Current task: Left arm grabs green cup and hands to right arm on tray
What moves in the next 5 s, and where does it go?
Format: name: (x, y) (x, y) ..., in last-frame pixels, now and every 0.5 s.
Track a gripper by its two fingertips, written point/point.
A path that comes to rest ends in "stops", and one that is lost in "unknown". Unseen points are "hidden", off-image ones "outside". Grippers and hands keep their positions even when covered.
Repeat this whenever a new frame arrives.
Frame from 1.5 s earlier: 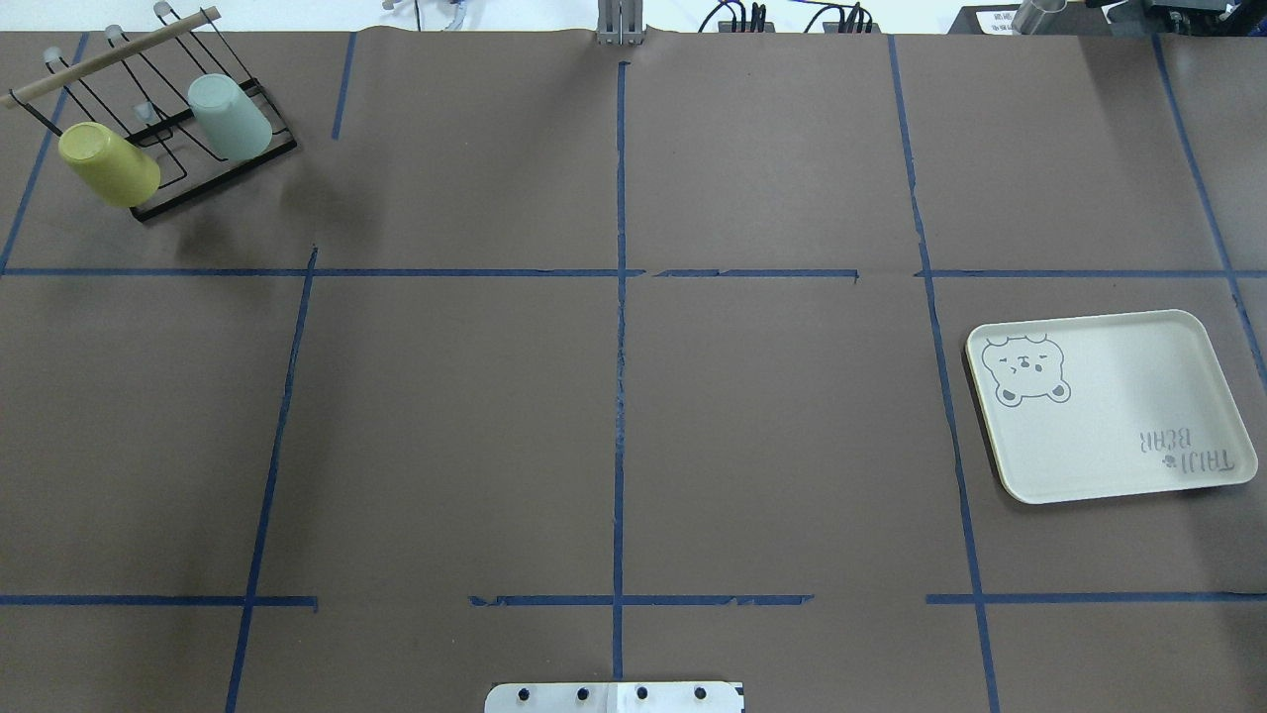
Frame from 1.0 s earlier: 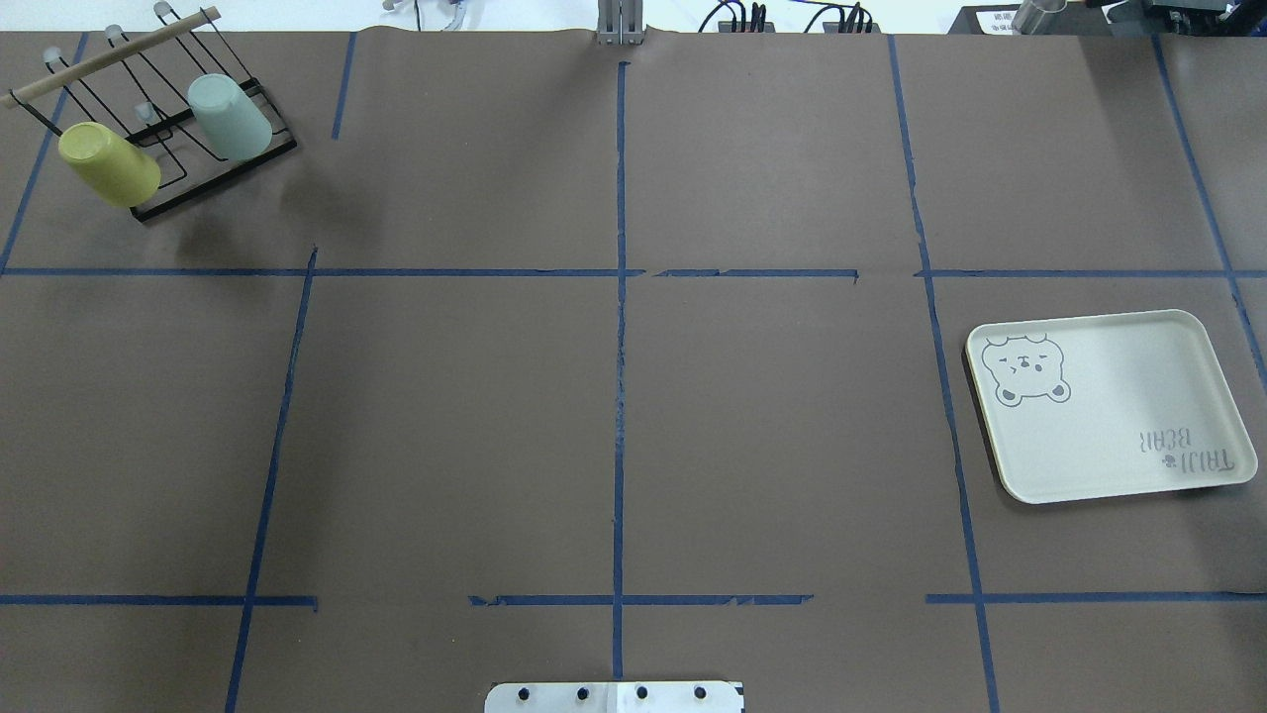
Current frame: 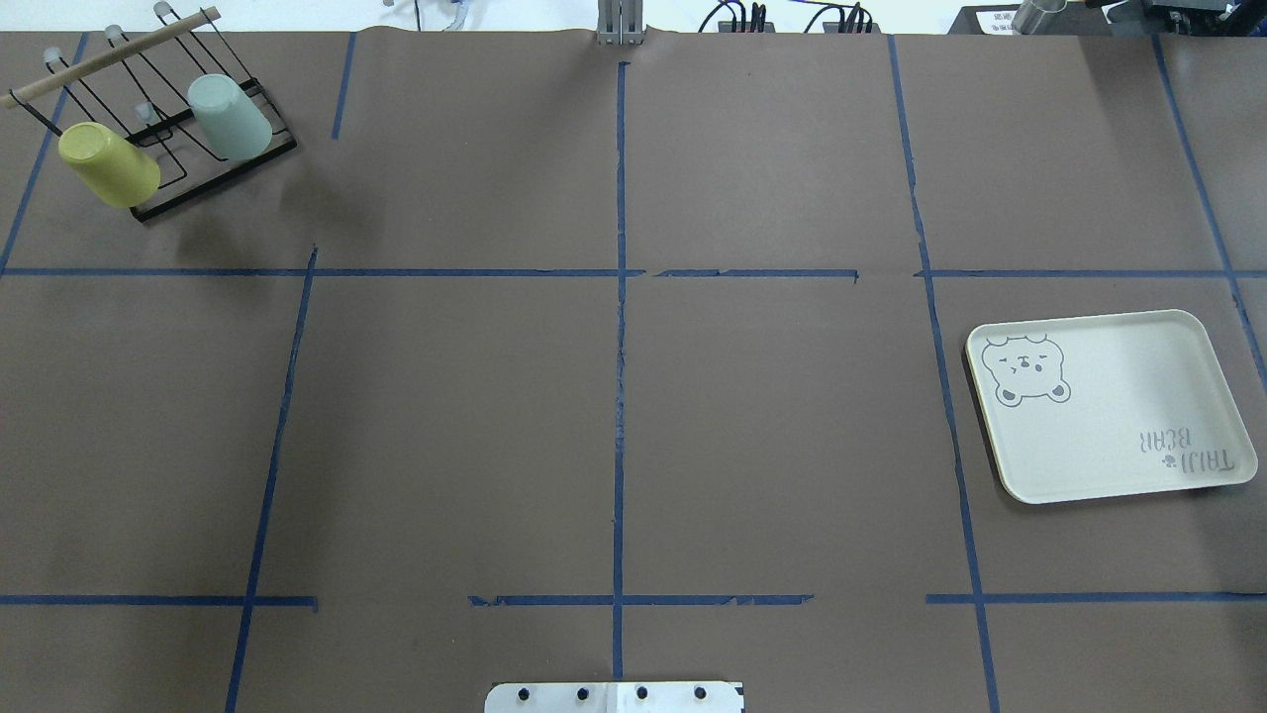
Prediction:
pale green cup: (230, 117) (230, 117) (230, 117) (230, 117) (230, 117) (230, 117) (229, 117) (226, 119) (196, 96) (191, 100) (374, 220)
robot's left gripper: outside outside outside/(75, 157) (110, 102)/(196, 100) (171, 93)/(251, 97) (185, 100)/(263, 105) (181, 108)/(258, 114) (198, 109)/(251, 112) (163, 82)/(223, 85) (158, 92)/(225, 92) (344, 221)/(401, 203)

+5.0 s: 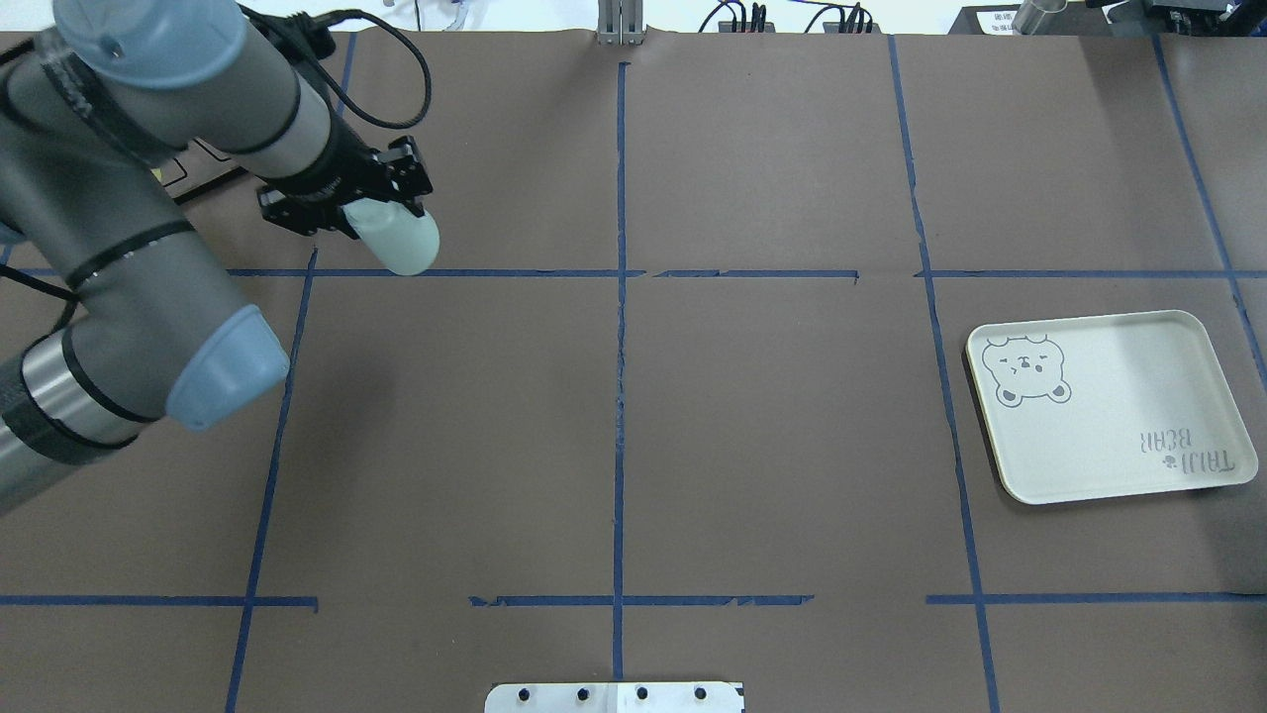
pale green cup: (392, 232) (498, 284) (604, 336) (635, 359) (629, 358) (618, 328) (613, 349) (620, 372) (621, 378) (622, 386) (622, 394)
robot's left gripper: (362, 232)/(418, 213) (503, 318)/(551, 285) (595, 361)/(630, 311) (609, 386)/(635, 326) (609, 394)/(620, 318) (605, 372)/(603, 290) (602, 390)/(596, 307) (610, 415)/(604, 332) (613, 422)/(607, 339) (614, 426)/(607, 343) (604, 439)/(598, 356)
robot's right gripper: outside (1142, 350)/(1190, 346) (1005, 358)/(1045, 367) (881, 384)/(912, 409) (817, 379)/(828, 424) (801, 408)/(784, 457) (770, 399)/(748, 440) (733, 382)/(719, 418) (698, 370)/(691, 406) (684, 358)/(679, 394) (685, 343)/(680, 379)

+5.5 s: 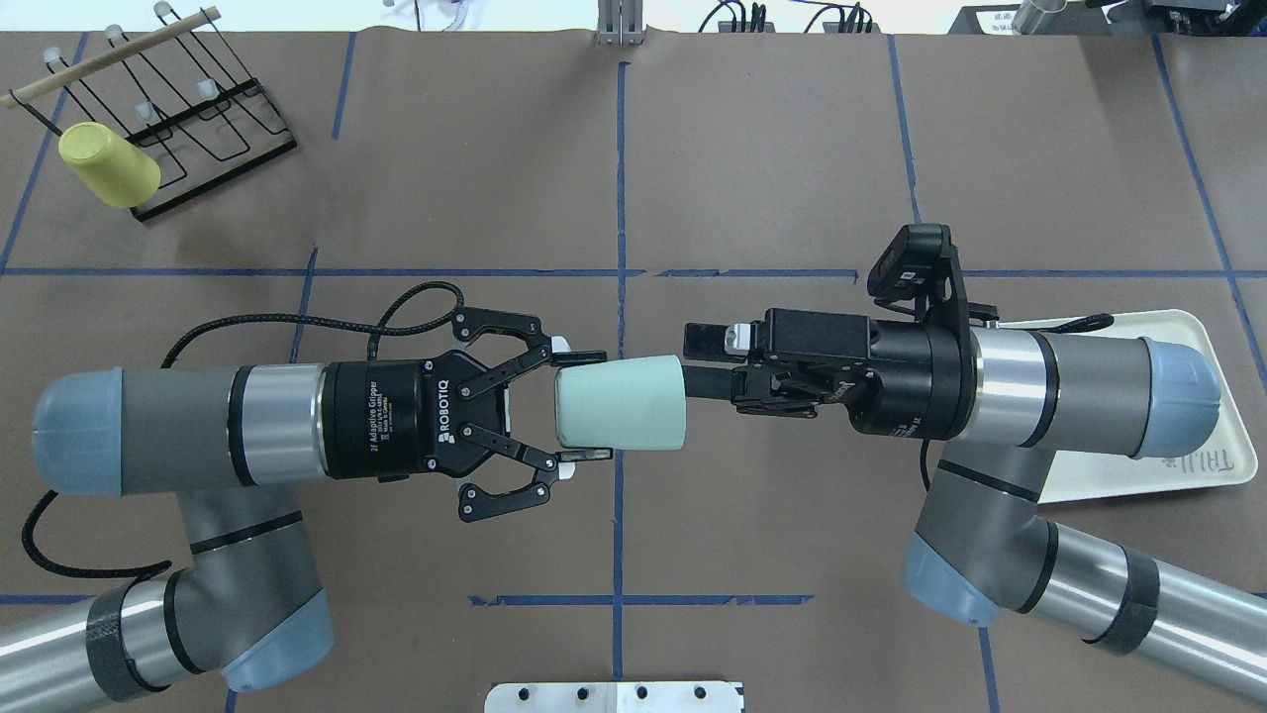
pale green cup: (622, 402) (625, 409) (624, 410) (622, 405) (632, 407) (752, 417) (924, 327) (1073, 266) (1155, 286) (1189, 331) (1192, 365)
robot's left gripper: (612, 448)/(606, 364) (616, 454)/(611, 371) (615, 454)/(611, 370) (608, 458)/(603, 368) (598, 473)/(592, 353) (588, 462)/(581, 344) (561, 402)/(550, 287) (499, 349)/(513, 251) (359, 261)/(386, 178) (269, 226)/(302, 153) (205, 219)/(245, 155)
robot's right gripper: (681, 343)/(676, 379) (667, 365)/(663, 395) (652, 382)/(652, 388) (652, 385)/(652, 387) (657, 385)/(657, 387) (791, 399)/(790, 400) (946, 311)/(946, 313) (1095, 235)/(1096, 236) (1161, 270)/(1162, 271) (1176, 319)/(1179, 319) (1167, 359)/(1170, 358)

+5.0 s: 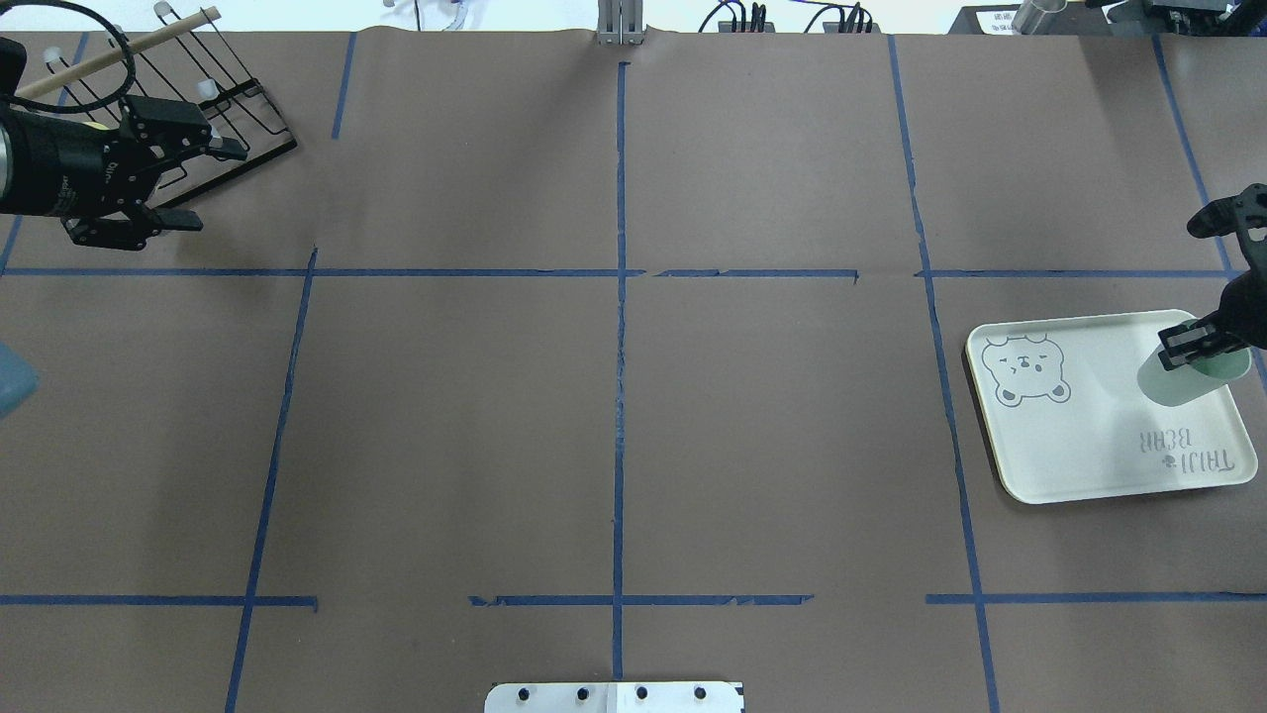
pale green cup: (1192, 368) (1148, 392) (1132, 406) stops
robot's left gripper: (203, 219)/(243, 155) (196, 220)/(237, 156) (192, 222)/(233, 158) (188, 224)/(229, 160) (94, 278)/(150, 239) outside outside outside outside outside outside
robot's right gripper: (1162, 362)/(1165, 362) (1118, 387)/(1121, 386) (1106, 395)/(1116, 391) (1088, 387)/(1155, 363) (1220, 311)/outside outside outside outside outside outside outside

